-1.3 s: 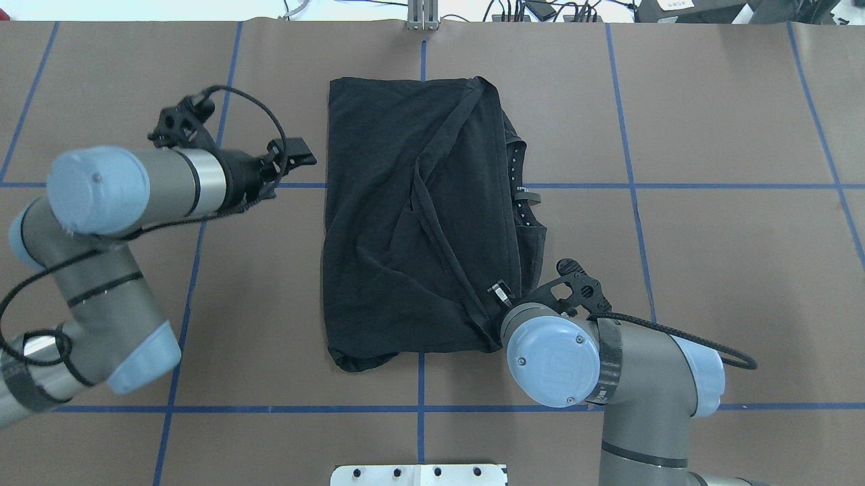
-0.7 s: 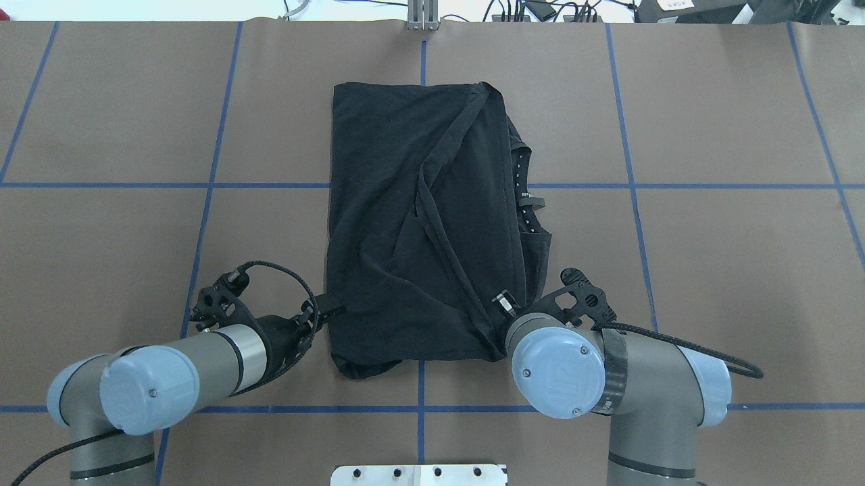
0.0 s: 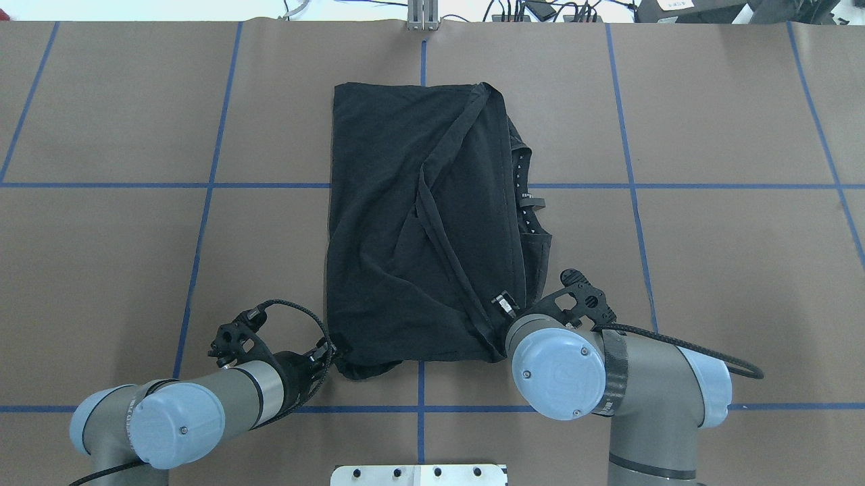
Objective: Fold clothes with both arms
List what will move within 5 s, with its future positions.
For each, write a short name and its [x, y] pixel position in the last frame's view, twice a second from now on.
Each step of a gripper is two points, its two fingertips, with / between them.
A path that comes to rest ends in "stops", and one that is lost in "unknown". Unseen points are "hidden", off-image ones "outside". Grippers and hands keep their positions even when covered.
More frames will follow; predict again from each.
black shirt: [431, 227] [436, 233] [441, 240] [446, 241] [447, 196] [440, 179] stops
robot's left gripper: [324, 369]/[349, 346] [339, 363]/[351, 351] [348, 354]/[349, 353] [358, 331]/[359, 330] [368, 186]/[368, 185] [346, 106]/[347, 105] [318, 63]/[342, 40] [268, 69]/[309, 46] [115, 92]/[162, 104] outside outside
robot's right gripper: [518, 322]/[519, 323] [520, 322]/[520, 323] [521, 322]/[522, 323] [555, 316]/[556, 318] [554, 229]/[555, 230] [522, 141]/[523, 142] [485, 65]/[508, 88] [537, 48]/[573, 81] [697, 94]/[747, 109] [862, 144]/outside outside

